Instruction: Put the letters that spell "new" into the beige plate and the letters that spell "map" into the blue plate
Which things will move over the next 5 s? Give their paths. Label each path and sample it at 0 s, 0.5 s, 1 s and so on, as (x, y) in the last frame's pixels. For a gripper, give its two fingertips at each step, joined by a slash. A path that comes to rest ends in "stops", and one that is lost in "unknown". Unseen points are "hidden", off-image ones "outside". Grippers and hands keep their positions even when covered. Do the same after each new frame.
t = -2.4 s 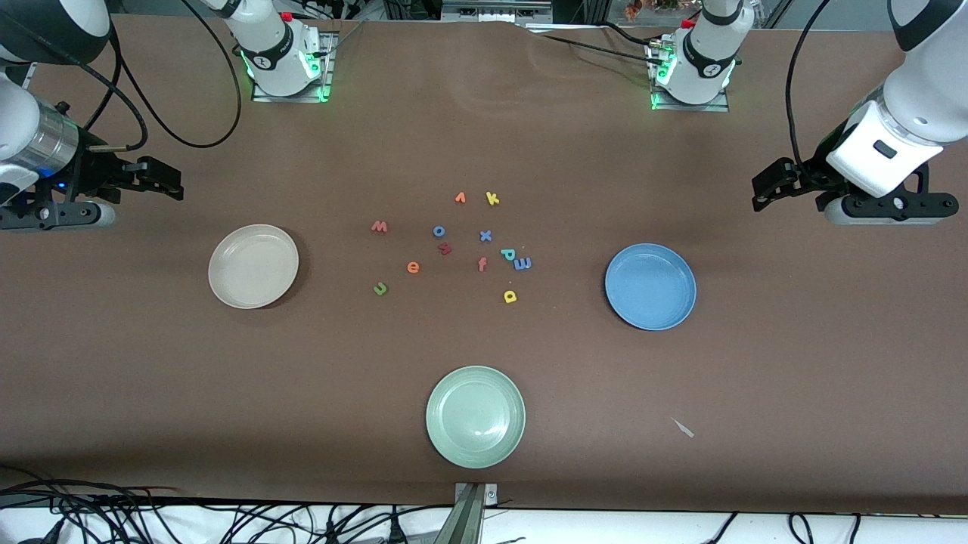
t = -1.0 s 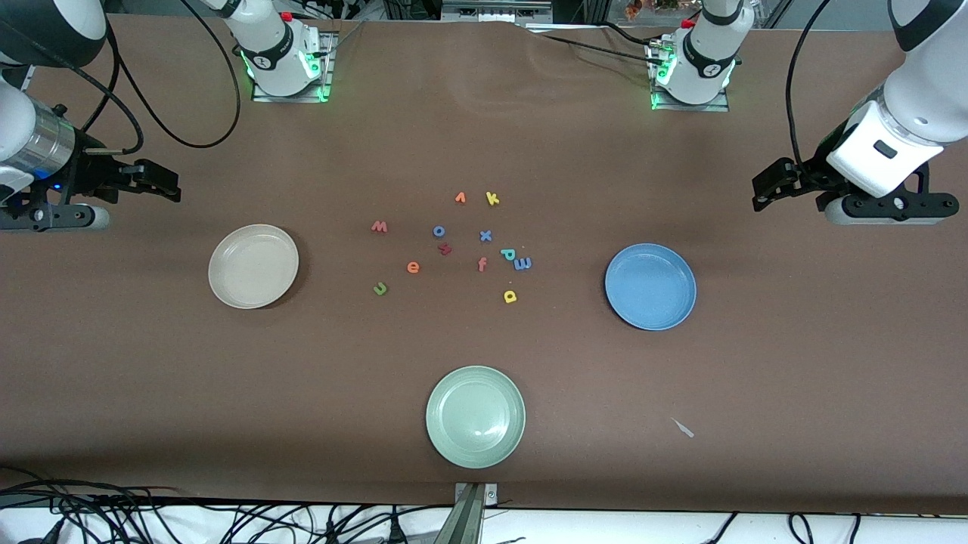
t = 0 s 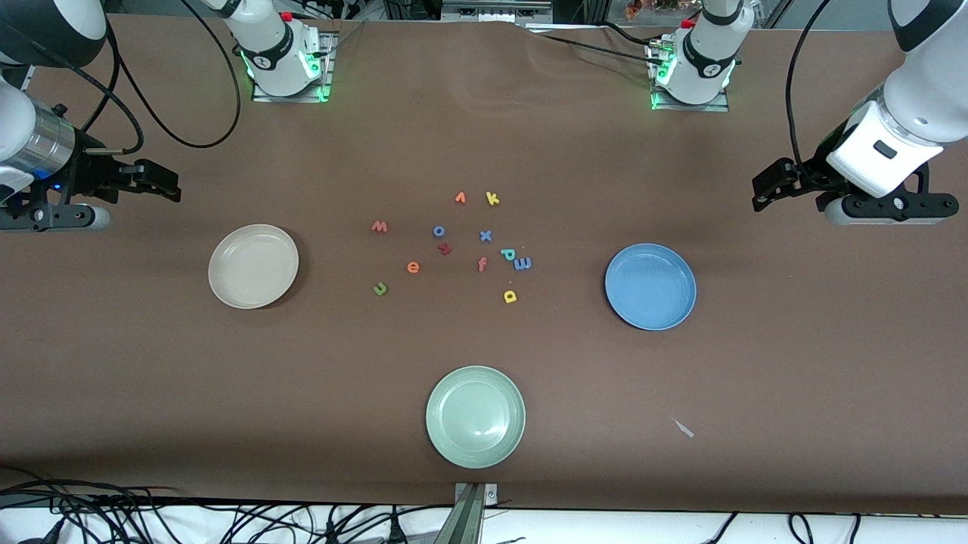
robot's left gripper: (755, 205)/(813, 205) (755, 205)/(813, 205) (755, 205)/(813, 205) (755, 205)/(813, 205) (755, 205)/(813, 205) (755, 205)/(813, 205) (755, 205)/(813, 205) (755, 205)/(813, 205) (743, 196)/(801, 198) (719, 175)/(774, 195) (619, 153)/(659, 190)

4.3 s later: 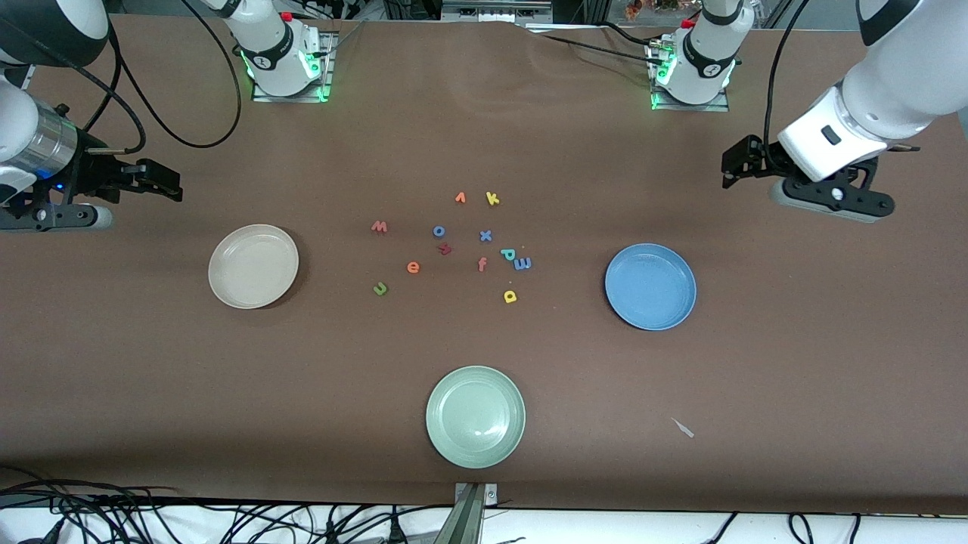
robot's left gripper: (726, 184)/(783, 195) (647, 155)/(691, 190) (578, 185)/(610, 223) (546, 231)/(561, 272) (531, 257)/(540, 294) (525, 253)/(529, 283) (518, 250)/(519, 273) (521, 252)/(522, 272) (521, 257)/(522, 268) (537, 257)/(537, 267) (601, 271)/(606, 282)
robot's right gripper: (122, 198)/(179, 197) (122, 198)/(179, 196) (124, 199)/(181, 197) (184, 206)/(239, 198) (280, 237)/(329, 230) (330, 238)/(373, 236) (353, 227)/(391, 230) (363, 223)/(398, 228) (369, 224)/(394, 228) (374, 226)/(390, 228) (372, 229)/(386, 231)

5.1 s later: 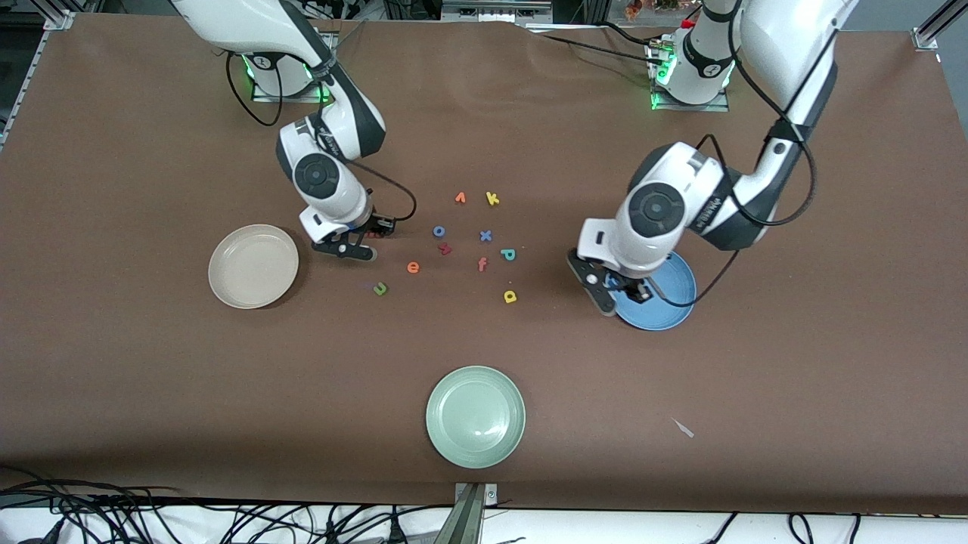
red letter w: (361, 234) hidden hidden hidden hidden hidden (266, 270) stops
robot's left gripper: (613, 276)/(620, 287) (663, 289)/(673, 296) (657, 290)/(667, 296) (655, 289)/(669, 297) (643, 283)/(679, 305) (629, 281)/(667, 300) (594, 276)/(635, 286) (536, 256)/(576, 254) (507, 253)/(544, 247) (485, 244)/(517, 240) (491, 251)/(520, 248)
robot's right gripper: (365, 230)/(380, 233) (296, 250)/(313, 250) (252, 259)/(270, 259) (241, 269)/(282, 269) (298, 272)/(339, 276) (343, 274)/(383, 283) (358, 279)/(396, 288) (362, 283)/(396, 291) (369, 286)/(392, 292) stops

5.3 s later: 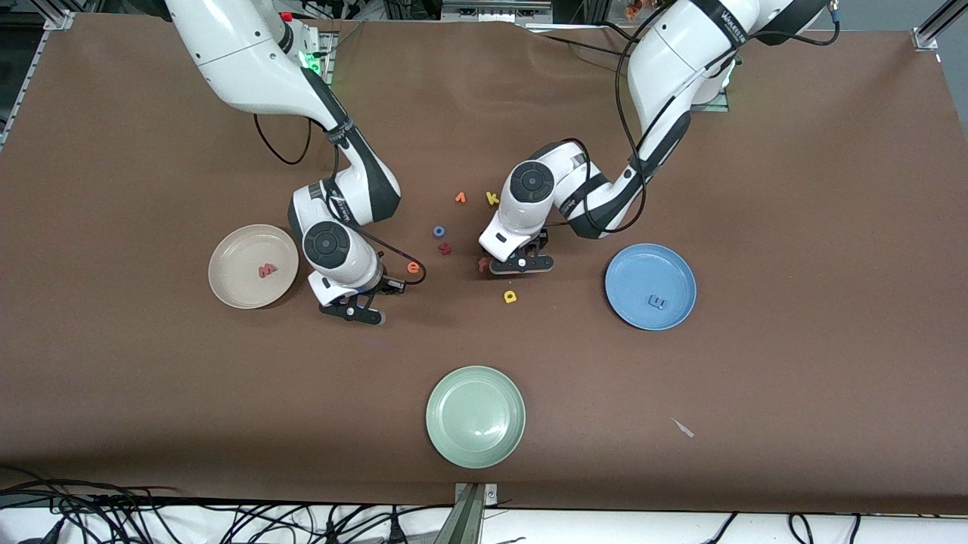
robot's left gripper: (493, 252)/(522, 250) (500, 253)/(514, 252) (504, 253)/(517, 252) (524, 255)/(539, 254) (584, 274)/(599, 277) (631, 279)/(646, 283) (632, 278)/(656, 286) (615, 276)/(656, 291) (595, 300)/(638, 308) (531, 297)/(573, 295) (507, 295)/(547, 286)
robot's right gripper: (377, 287)/(390, 290) (346, 283)/(359, 283) (292, 269)/(306, 267) (257, 257)/(272, 254) (260, 259)/(299, 256) (323, 255)/(364, 256) (361, 258)/(400, 261) (386, 259)/(424, 262) (395, 260)/(433, 262) (400, 263)/(428, 264) (405, 264)/(423, 265)

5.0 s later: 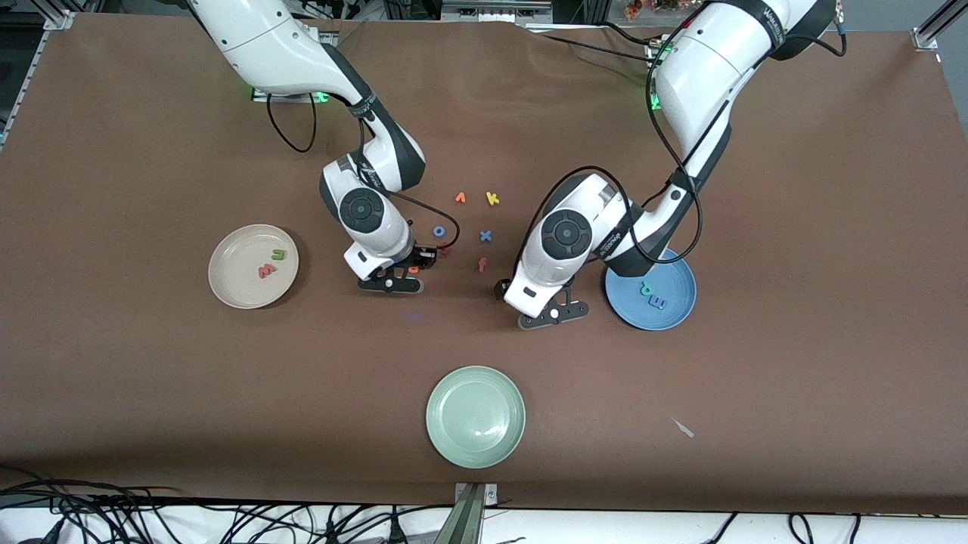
orange letter e: (413, 267) (413, 267) (390, 271) (355, 277) (309, 275) hidden hidden (277, 286) stops
robot's left gripper: (507, 295)/(547, 286) (504, 293)/(544, 284) (498, 289)/(538, 281) (494, 287)/(534, 280) (494, 288)/(526, 283) (489, 294)/(517, 289) (494, 295)/(519, 291) (502, 297)/(518, 295) (509, 301)/(520, 299) (570, 297)/(582, 298) (626, 283)/(638, 286)
robot's right gripper: (405, 264)/(422, 265) (409, 265)/(420, 266) (398, 270)/(410, 271) (349, 272)/(361, 272) (290, 268)/(303, 267) (267, 264)/(283, 263) (245, 255)/(288, 252) (223, 225)/(273, 220) (190, 203)/(243, 196) (133, 179)/(191, 175) (118, 185)/(176, 183)

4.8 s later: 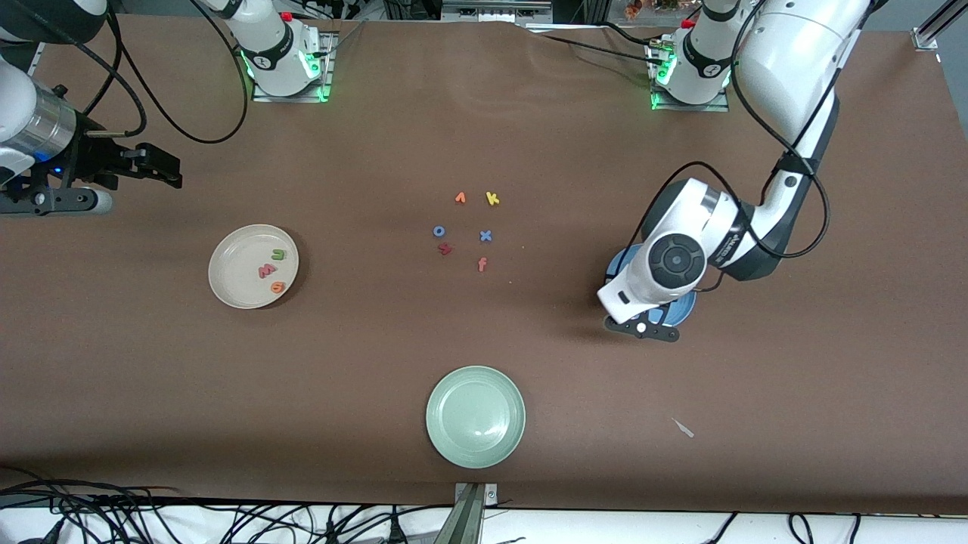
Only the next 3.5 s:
robot's left gripper: (624, 292)/(636, 294) (616, 276)/(630, 280) (614, 280)/(656, 290) (655, 258)/(709, 268) (755, 215)/(815, 222) (768, 182)/(827, 189) stops

